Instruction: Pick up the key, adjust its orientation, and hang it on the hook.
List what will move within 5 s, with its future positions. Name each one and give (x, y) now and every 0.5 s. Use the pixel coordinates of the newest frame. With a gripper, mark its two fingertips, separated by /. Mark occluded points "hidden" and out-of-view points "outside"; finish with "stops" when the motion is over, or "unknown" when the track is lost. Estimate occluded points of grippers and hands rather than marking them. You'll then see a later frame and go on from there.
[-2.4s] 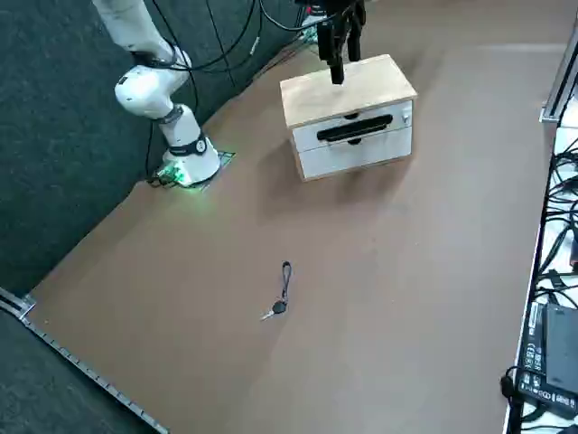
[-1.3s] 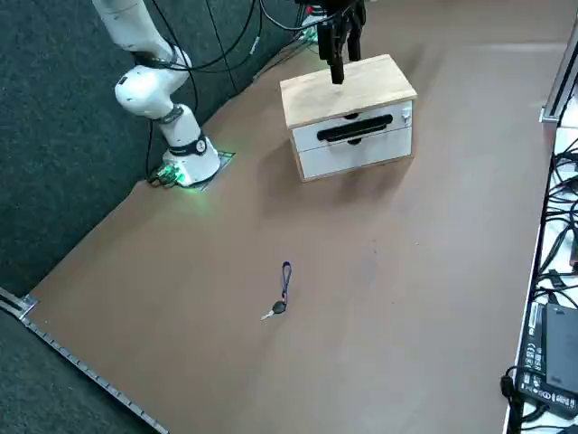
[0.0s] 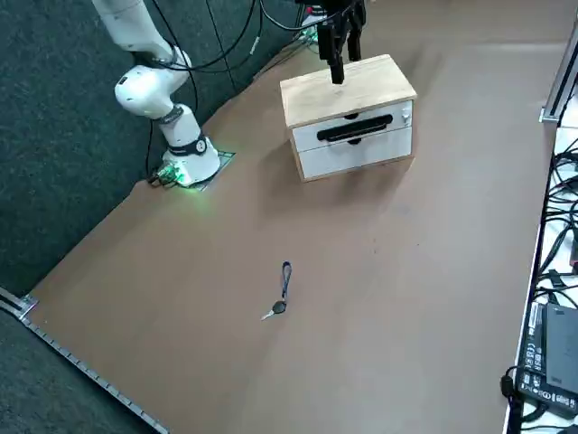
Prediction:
black two-finger gripper: (338, 82)/(355, 60) (329, 91)/(350, 68) (321, 99)/(346, 76) (300, 118)/(331, 96) (273, 141)/(312, 123) (252, 164)/(296, 151) (243, 188)/(285, 184) (247, 214)/(287, 215) (255, 232)/(292, 234) (261, 245)/(298, 247) (268, 258)/(303, 261)

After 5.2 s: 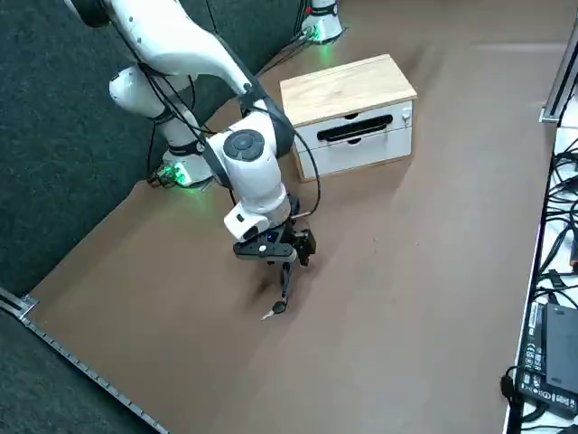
key with blue lanyard: (281, 292) (281, 292) (281, 292) (281, 292) (281, 292) (281, 291) (282, 289) (297, 265) (312, 240) (328, 215) (347, 194)
black two-finger gripper: (270, 262)/(304, 265) (272, 268)/(306, 269) (271, 270)/(305, 272) (271, 272)/(305, 274) (278, 274)/(295, 275) (282, 274)/(290, 275) (283, 272)/(290, 273) (292, 249)/(299, 249) (302, 226)/(308, 224) (312, 203)/(317, 200) (325, 189)/(329, 185)

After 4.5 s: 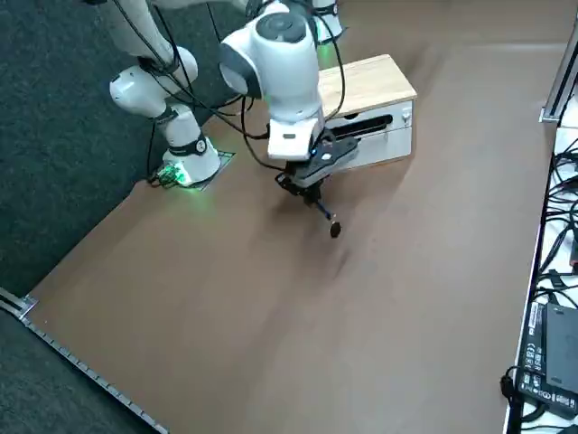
key with blue lanyard: (328, 215) (347, 194) (364, 182) (380, 173) (396, 165) (402, 157) (407, 149) (409, 144) (409, 140) (408, 137) (409, 135)
black two-finger gripper: (312, 203)/(317, 200) (325, 189)/(329, 185) (342, 181)/(343, 177) (360, 176)/(360, 171) (379, 171)/(377, 166) (387, 165)/(383, 161) (393, 159)/(388, 155) (396, 154)/(391, 150) (397, 150)/(391, 147) (397, 146)/(392, 143) (398, 144)/(393, 141)

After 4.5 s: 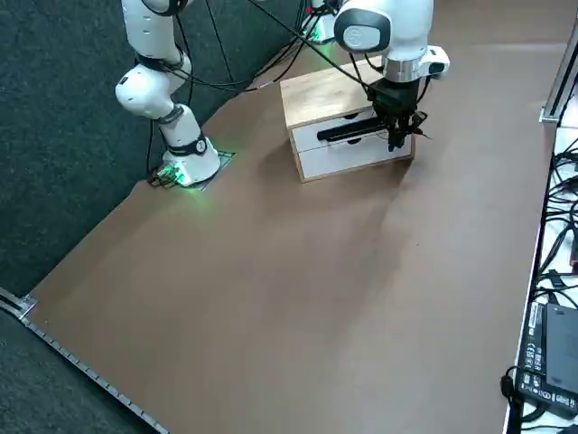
black two-finger gripper: (397, 146)/(392, 143) (398, 144)/(393, 141) (399, 142)/(394, 138) (397, 143)/(392, 139) (395, 144)/(390, 140) (394, 145)/(389, 141) (393, 146)/(388, 142) (392, 147)/(386, 143) (396, 148)/(382, 140) (399, 146)/(380, 137) (403, 142)/(381, 132)

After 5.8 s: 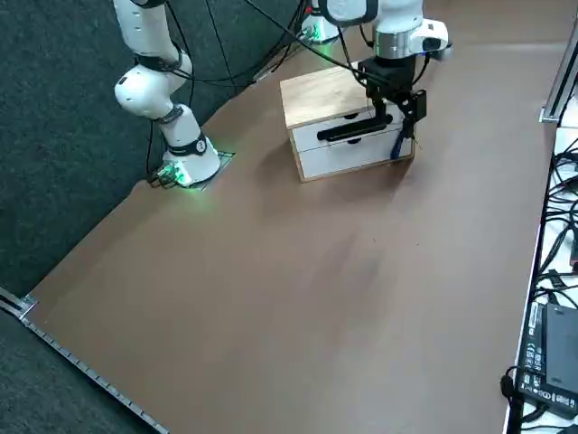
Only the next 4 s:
black two-finger gripper: (408, 137)/(381, 124) (389, 127)/(377, 109) (371, 117)/(373, 94) (357, 101)/(367, 77) (345, 84)/(360, 61) (335, 75)/(353, 52) (330, 73)/(348, 51) (329, 70)/(347, 48) (328, 68)/(346, 46)

